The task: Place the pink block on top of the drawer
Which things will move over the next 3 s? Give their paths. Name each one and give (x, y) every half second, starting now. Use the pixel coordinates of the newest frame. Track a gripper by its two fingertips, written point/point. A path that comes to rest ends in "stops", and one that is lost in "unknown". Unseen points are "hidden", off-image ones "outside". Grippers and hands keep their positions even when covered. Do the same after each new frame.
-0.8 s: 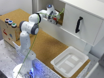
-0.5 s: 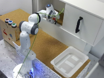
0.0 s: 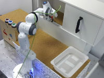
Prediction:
pink block: (52, 18) (46, 18) hidden hidden hidden hidden hidden
gripper: (54, 17)/(52, 16) (47, 16)/(46, 15) (39, 15)/(37, 14) (33, 15)/(31, 15) (31, 16)/(29, 16) (31, 15)/(29, 16) (30, 15)/(28, 15)

